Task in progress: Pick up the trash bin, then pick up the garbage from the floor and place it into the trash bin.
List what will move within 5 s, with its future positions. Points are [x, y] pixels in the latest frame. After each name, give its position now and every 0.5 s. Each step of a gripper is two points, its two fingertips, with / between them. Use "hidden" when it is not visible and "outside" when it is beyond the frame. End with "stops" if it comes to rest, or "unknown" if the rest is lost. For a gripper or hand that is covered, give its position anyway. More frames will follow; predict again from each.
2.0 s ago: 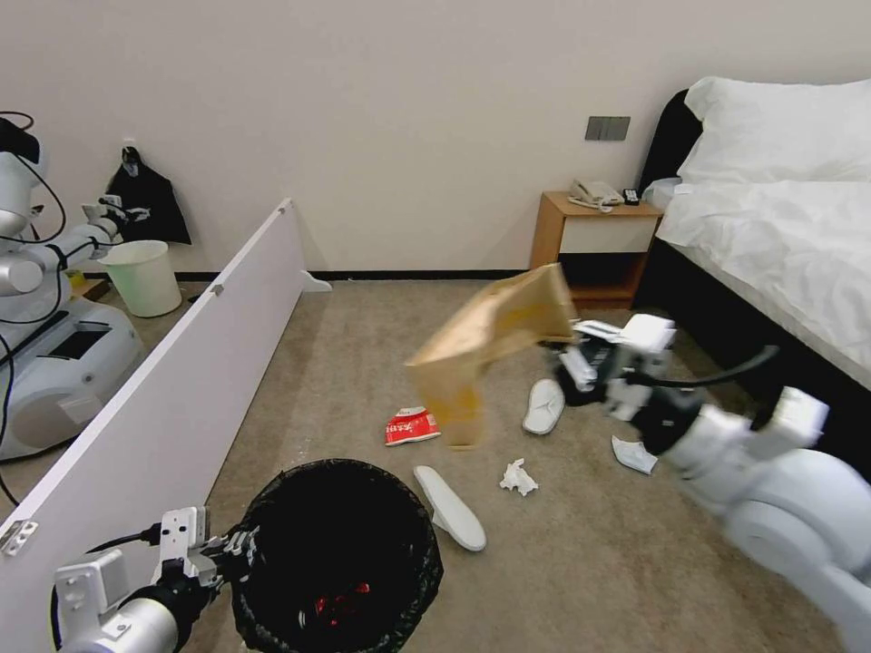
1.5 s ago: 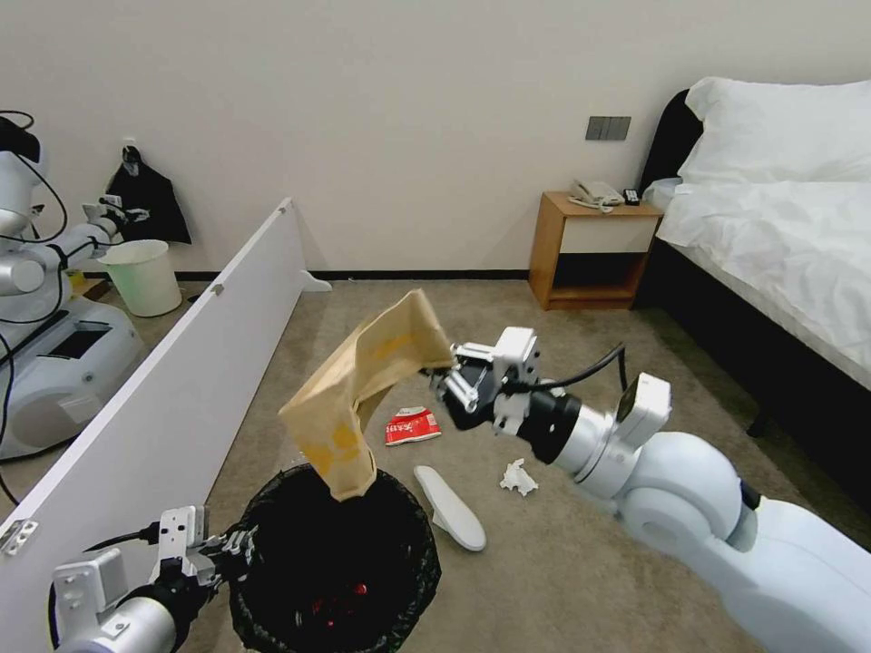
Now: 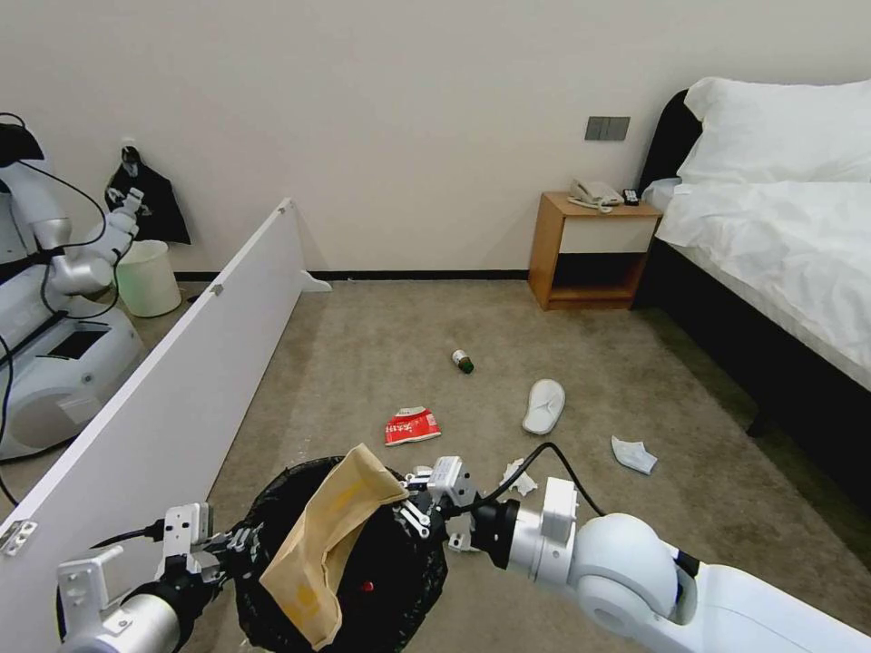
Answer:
trash bin with black liner: [339, 560] [340, 562] [341, 564] [341, 566] [341, 565] [340, 565] [339, 564] [338, 563] [328, 567] [301, 560] [265, 551]
brown paper bag: [328, 539] [335, 539] [342, 539] [348, 541] [355, 550] [362, 559] [365, 568] [354, 580] [344, 582] [317, 573] [284, 560]
robot's left gripper: [261, 519]/[265, 518] [262, 521]/[266, 520] [262, 525]/[266, 524] [263, 525]/[267, 524] [261, 525]/[265, 525] [259, 525]/[263, 524] [257, 524]/[262, 523] [258, 524]/[262, 523] [251, 527]/[255, 527] [218, 525]/[222, 524] [180, 519]/[184, 517]
robot's right gripper: [358, 485]/[358, 486] [351, 491]/[351, 491] [373, 493]/[373, 493] [376, 487]/[370, 497] [379, 485]/[352, 534] [396, 484]/[362, 556] [426, 479]/[393, 550] [459, 492]/[428, 563] [491, 487]/[462, 561] [538, 421]/[491, 465] [546, 450]/[498, 485]

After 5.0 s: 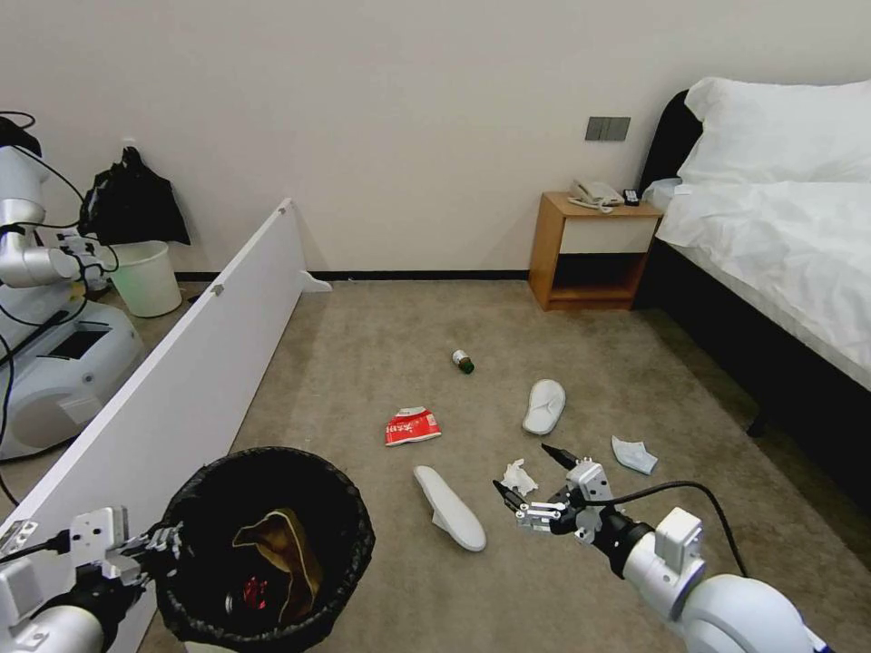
robot's right gripper: [546, 450]/[498, 485] [527, 466]/[479, 502] [510, 481]/[465, 518] [511, 486]/[469, 524] [502, 483]/[461, 519] [482, 490]/[443, 524] [464, 495]/[426, 529] [456, 499]/[419, 533] [473, 507]/[437, 538] [481, 511]/[446, 541] [485, 509]/[451, 540]

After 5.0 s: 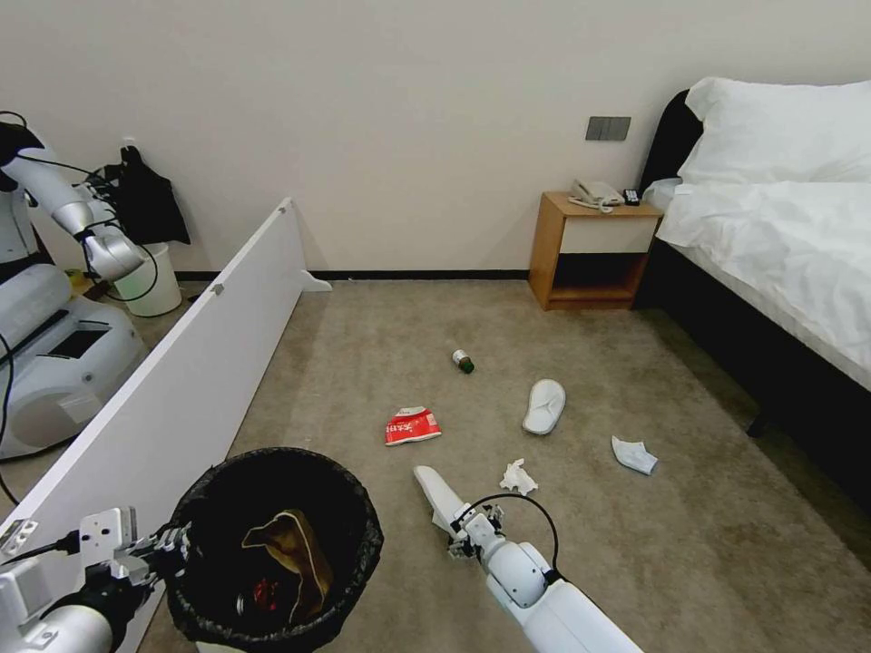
trash bin with black liner: [274, 551] [272, 551] [272, 551] [269, 550] [272, 550] [276, 551] [288, 556] [308, 557] [327, 548] [319, 555] [315, 558]
brown paper bag: [293, 562] [290, 560] [290, 560] [288, 559] [291, 560] [295, 562] [308, 567] [327, 568] [346, 556] [337, 564] [333, 568]
white slipper: [450, 509] [450, 509] [450, 509] [450, 507] [450, 504] [452, 499] [472, 473] [487, 415] [453, 350] [349, 388] [286, 434]
robot's left gripper: [187, 519]/[191, 518] [184, 519]/[189, 518] [185, 519]/[189, 517] [182, 518]/[186, 517] [185, 518]/[189, 516] [188, 519]/[192, 518] [198, 527]/[203, 525] [229, 520]/[233, 519] [244, 506]/[248, 505] [233, 517]/[237, 516] [232, 518]/[236, 517]
robot's right gripper: [485, 509]/[451, 540] [483, 507]/[450, 538] [485, 506]/[452, 537] [481, 507]/[455, 531] [474, 514]/[466, 521] [476, 517]/[475, 517] [482, 497]/[482, 497] [545, 440]/[545, 440] [484, 400]/[483, 400] [398, 435]/[397, 436] [354, 492]/[354, 492]

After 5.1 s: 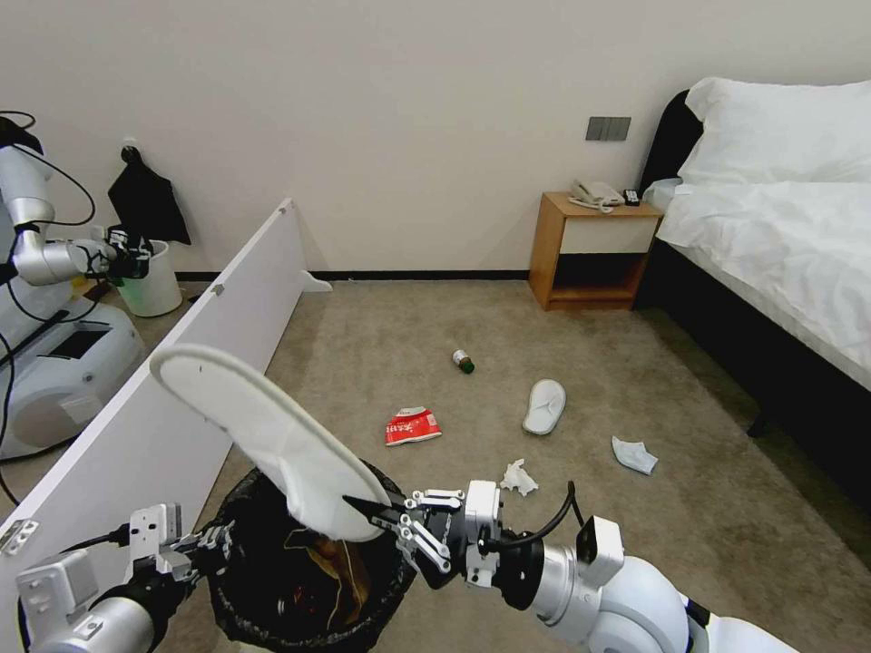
brown paper bag: [333, 569] [331, 569] [335, 571] [343, 574] [351, 577] [350, 579] [349, 581] hidden hidden hidden hidden
white slipper: [279, 445] [316, 463] [325, 464] [316, 471] [306, 477] [315, 501] [323, 525] [327, 538] [327, 544] [323, 540] [311, 534]
robot's right gripper: [354, 499]/[354, 500] [382, 508]/[381, 509] [388, 508]/[387, 509] [372, 515]/[371, 516] [366, 518]/[366, 519] [371, 519]/[371, 520] [379, 510]/[365, 534] [393, 498]/[358, 560] [404, 483]/[365, 549] [531, 417]/[484, 454] [707, 465]/[637, 483]

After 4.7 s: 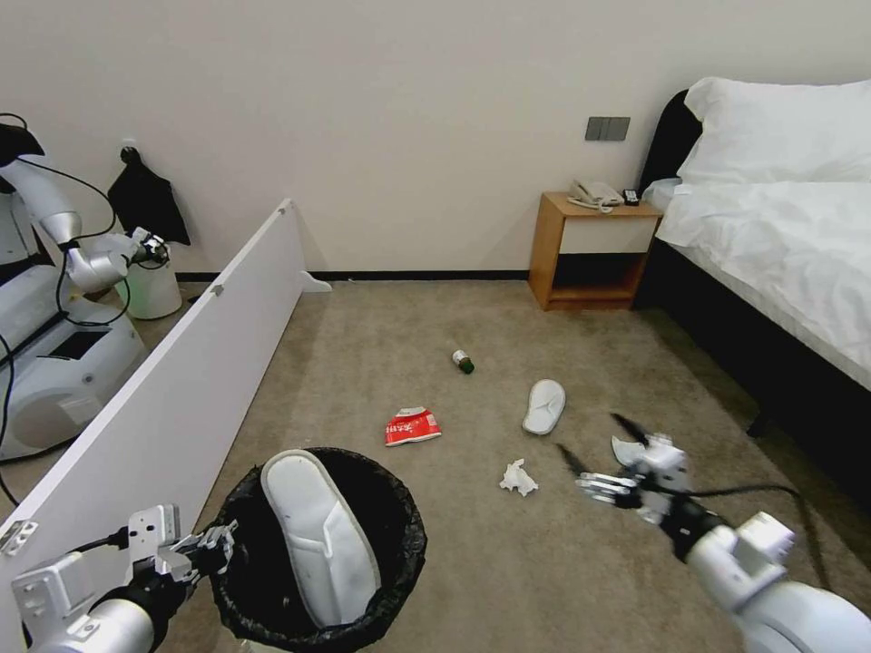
trash bin with black liner: [318, 551] [305, 547] [301, 549] [302, 547] [299, 545] [296, 543] [288, 540] [266, 534] [245, 528] stops
white slipper: [321, 539] [305, 531] [303, 533] [303, 531] [301, 528] [297, 525] [290, 521] [268, 515] [248, 509] stops
crumpled white tissue: [519, 477] [519, 477] [519, 477] [519, 485] [522, 504] [527, 526] [533, 552] [543, 598] [552, 640] stops
robot's left gripper: [233, 517]/[238, 516] [218, 513]/[223, 511] [214, 515]/[218, 513] [216, 512]/[220, 511] [216, 510]/[220, 509] [215, 509]/[219, 508] [198, 501]/[203, 500] [164, 499]/[169, 497] [154, 498]/[158, 496] stops
robot's right gripper: [617, 420]/[561, 449] [727, 494]/[653, 504] [706, 524]/[637, 531] [702, 526]/[633, 533] [700, 524]/[632, 532] [699, 524]/[631, 532] [700, 521]/[632, 530] [700, 521]/[632, 531] [698, 526]/[630, 537] [669, 568]/[608, 584] [647, 616]/[591, 633]

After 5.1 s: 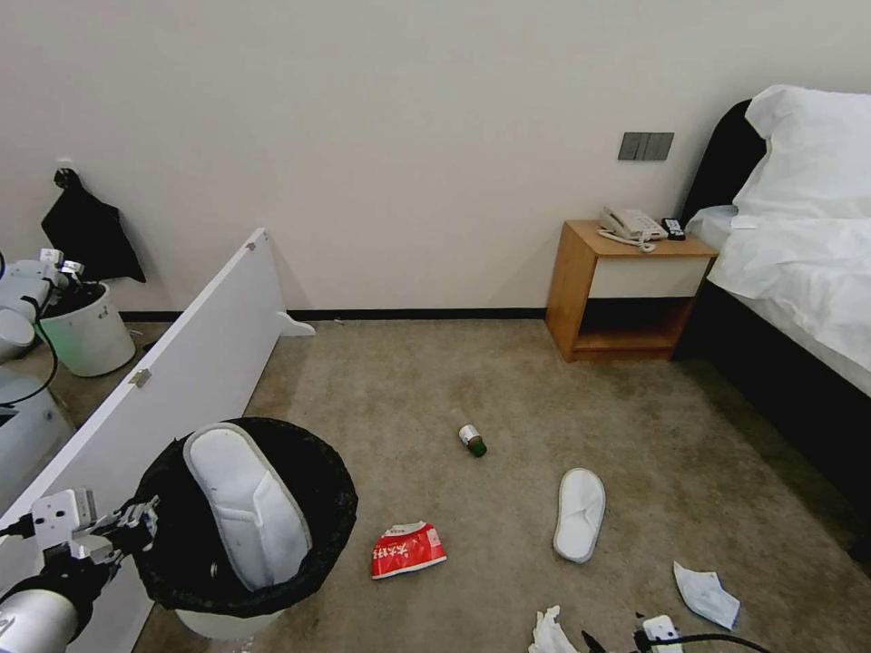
trash bin with black liner: [246, 525] [248, 533] [246, 535] [246, 537] [246, 538] [251, 539] [285, 541] [309, 547] stops
white slipper: [249, 506] [250, 516] [249, 518] [249, 519] [249, 521] [252, 521] [289, 524] [313, 532] stops
crumpled white tissue: [551, 637] [551, 637] [551, 637] [552, 636] [554, 635] [559, 624] [568, 548] [537, 458] [469, 427] [393, 437] [332, 458]
robot's left gripper: [154, 493]/[158, 491] [153, 501]/[158, 499] [153, 502]/[158, 501] [152, 506]/[157, 504] [152, 507]/[157, 505] [156, 505]/[161, 503] [200, 499]/[204, 498] [228, 504]/[232, 503] [237, 516]/[241, 515] [236, 512]/[240, 511] [231, 509]/[236, 508]
robot's right gripper: [640, 620]/[586, 638] [591, 617]/[542, 629] [582, 631]/[535, 643] [570, 637]/[550, 642] [564, 640]/[564, 640] [569, 630]/[569, 630] [587, 553]/[587, 553] [564, 469]/[564, 469] [497, 418]/[497, 418] [424, 437]/[424, 438] [357, 462]/[357, 462]

